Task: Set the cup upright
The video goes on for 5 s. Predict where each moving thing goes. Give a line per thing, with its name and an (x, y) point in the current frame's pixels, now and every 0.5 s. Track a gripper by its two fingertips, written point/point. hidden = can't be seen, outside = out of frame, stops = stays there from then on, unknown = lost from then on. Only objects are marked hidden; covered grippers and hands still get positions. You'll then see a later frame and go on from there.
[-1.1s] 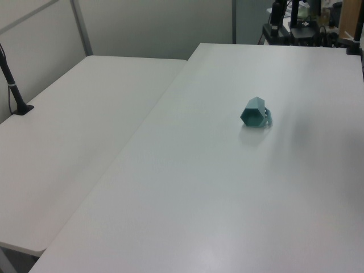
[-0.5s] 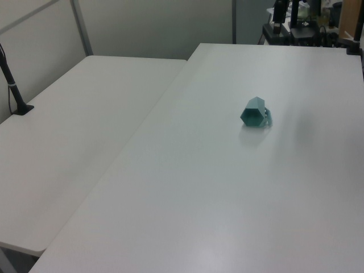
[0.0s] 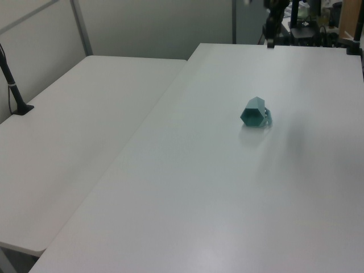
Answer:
teal hexagonal mug: (255, 113) (255, 113) (255, 113) (255, 113) (255, 113) (255, 113) (254, 109) (250, 104) (245, 103) (243, 111) (247, 118)
gripper: (276, 34)/(270, 48) (259, 64)/(256, 88) (251, 88)/(252, 113) (252, 99)/(252, 124) (255, 94)/(252, 117) (254, 102)/(253, 109) (253, 103)/(252, 106) (249, 93)/(248, 94) (251, 84)/(251, 85) (248, 102)/(247, 103) (254, 108)/(253, 108)

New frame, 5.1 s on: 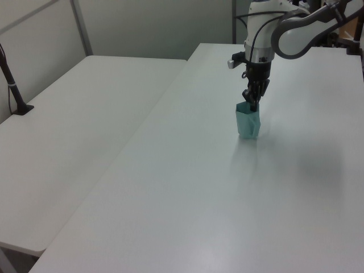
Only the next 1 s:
gripper: (254, 108)/(254, 109) (259, 106)/(252, 111) (259, 91)/(245, 101)

